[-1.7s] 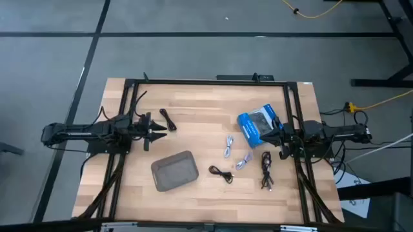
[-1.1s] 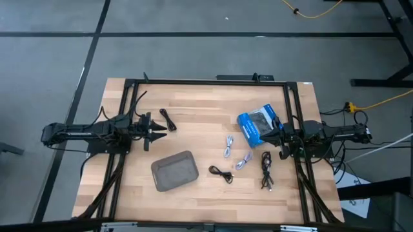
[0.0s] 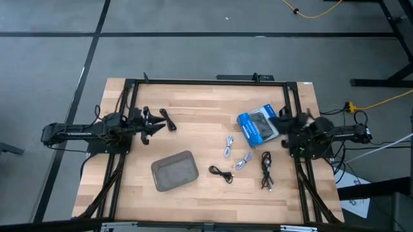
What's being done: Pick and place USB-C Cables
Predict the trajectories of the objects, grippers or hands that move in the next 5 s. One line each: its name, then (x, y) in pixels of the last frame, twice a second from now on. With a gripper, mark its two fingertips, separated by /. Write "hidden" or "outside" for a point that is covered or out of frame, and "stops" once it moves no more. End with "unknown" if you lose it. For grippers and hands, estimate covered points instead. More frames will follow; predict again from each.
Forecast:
robot's right gripper: (270, 118)/(270, 118) (274, 101)/(274, 101) (254, 144)/(254, 144) (240, 149)/(240, 149) (228, 138)/(228, 138) (231, 140)/(231, 140) (224, 138)/(224, 138) (225, 144)/(224, 139) (228, 146)/(224, 140) (230, 148)/(226, 142) (226, 146)/(224, 143)

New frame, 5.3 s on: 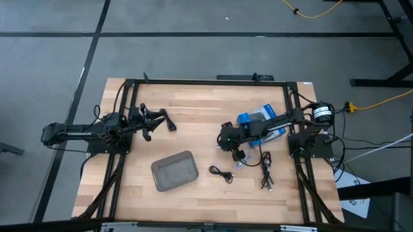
white coiled cable: (223, 143) (193, 141) (176, 160) (178, 172) (183, 179) stops
small black coiled cable: (221, 174) (221, 174) (221, 174) (221, 174) (221, 174) hidden hidden hidden (176, 168) (175, 168) (173, 171)
robot's left gripper: (164, 113)/(165, 118) (164, 112)/(165, 117) (163, 111)/(164, 115) (163, 111)/(164, 116) (165, 117)/(166, 120) (166, 120)/(167, 124) stops
robot's right gripper: (224, 145)/(224, 144) (194, 136)/(194, 136) (174, 162)/(173, 161) (181, 164)/(179, 156) (219, 154)/(221, 147) (226, 170)/(228, 163) (224, 179)/(225, 174) (221, 155)/(221, 154) (180, 169)/(180, 169) (180, 169)/(180, 160) (219, 154)/(222, 148)

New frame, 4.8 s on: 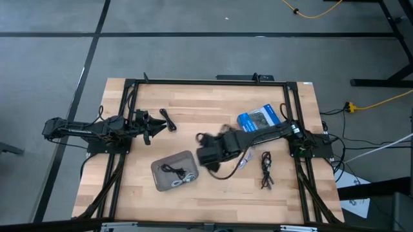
pale lavender coiled cable: (244, 161) hidden (244, 161) (244, 161) (242, 161) hidden hidden (185, 157) (177, 162) stops
robot's left gripper: (166, 122)/(167, 125) (166, 122)/(167, 125) (166, 122)/(167, 125) (166, 122)/(167, 125) (166, 122)/(167, 125) (166, 121)/(167, 125) (166, 121)/(167, 125) (166, 121)/(167, 125) (166, 122)/(167, 125) (166, 121)/(167, 125) (163, 115)/(165, 116)
robot's right gripper: (214, 151)/(218, 144) (232, 151)/(236, 146) (248, 161)/(251, 158) (248, 168)/(250, 163) (246, 162)/(247, 157) (241, 162)/(241, 158) (221, 154)/(221, 153) (185, 159)/(185, 159) (180, 166)/(179, 157) (182, 140)/(184, 132) (227, 123)/(232, 116)

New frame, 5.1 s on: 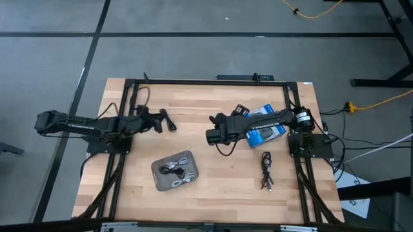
slim black bundled cable: (168, 120) (168, 120) (172, 120) (216, 130) hidden hidden hidden (216, 128) (194, 131) (177, 161) (173, 164)
robot's left gripper: (163, 114)/(165, 115) (153, 110)/(154, 111) (171, 121)/(171, 121) (175, 112)/(175, 112) (162, 116)/(162, 116) (169, 127)/(169, 127) (168, 131)/(168, 131) stops
robot's right gripper: (231, 123)/(235, 116) (233, 125)/(238, 119) (234, 124)/(237, 119) (237, 125)/(240, 119) (228, 135)/(230, 129) (218, 134)/(220, 128) (219, 136)/(220, 130) (223, 136)/(224, 133) (200, 136)/(200, 135) (181, 163)/(181, 161) (178, 168)/(178, 164)

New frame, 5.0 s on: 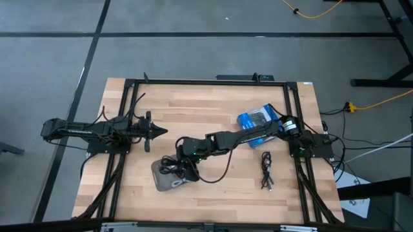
slim black bundled cable: (173, 164) (176, 183) stops
large black bundled cable: (267, 171) (267, 171) (267, 171) (267, 171) (266, 171) (263, 173) (261, 174) (222, 169) (183, 164) (178, 168) (174, 173)
robot's right gripper: (178, 168)/(178, 164) (185, 161)/(186, 154) (226, 141)/(230, 135) (267, 146)/(273, 144) (266, 165)/(272, 164) (264, 173)/(270, 172) (259, 169)/(260, 169) (209, 152)/(209, 150) (179, 164)/(179, 163) (173, 169)/(173, 162) (198, 163)/(198, 156)

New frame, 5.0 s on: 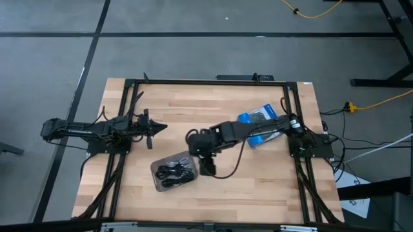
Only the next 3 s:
robot's right gripper: (198, 163)/(198, 156) (234, 166)/(233, 158) (260, 159)/(257, 152) (260, 152)/(258, 145) stops

